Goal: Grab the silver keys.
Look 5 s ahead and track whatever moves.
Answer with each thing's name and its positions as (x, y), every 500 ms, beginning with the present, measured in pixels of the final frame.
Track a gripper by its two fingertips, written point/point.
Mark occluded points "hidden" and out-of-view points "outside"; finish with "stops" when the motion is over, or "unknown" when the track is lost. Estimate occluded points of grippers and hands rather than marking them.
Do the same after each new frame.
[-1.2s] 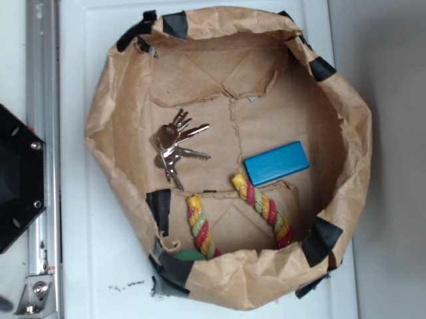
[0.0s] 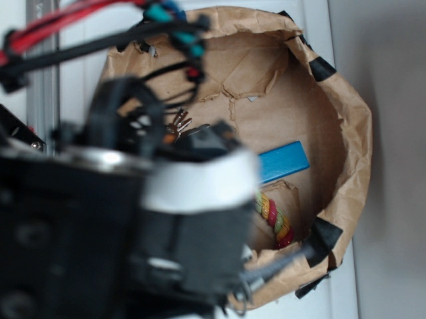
black robot gripper: (126, 126)/(146, 246) (156, 117)/(169, 226) (186, 107)/(192, 206) (210, 100)/(210, 189) (193, 108)/(188, 189) (182, 118)/(169, 192) (176, 128)/(161, 198) (170, 132)/(156, 199) (169, 121)/(160, 187) (171, 122)/(165, 185) (177, 132)/(170, 190)

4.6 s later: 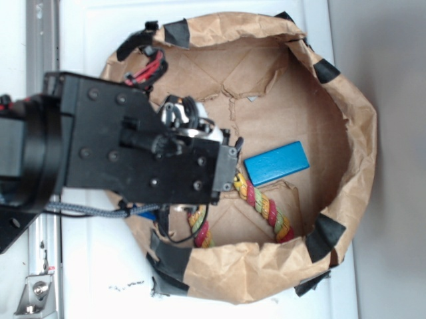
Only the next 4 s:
black robot gripper: (170, 122)/(165, 185) (178, 134)/(172, 191) (185, 138)/(178, 193) (184, 147)/(179, 182) (183, 155)/(180, 172) (208, 121)/(206, 130) (225, 78)/(224, 88) (208, 72)/(206, 82) (203, 90)/(200, 100)

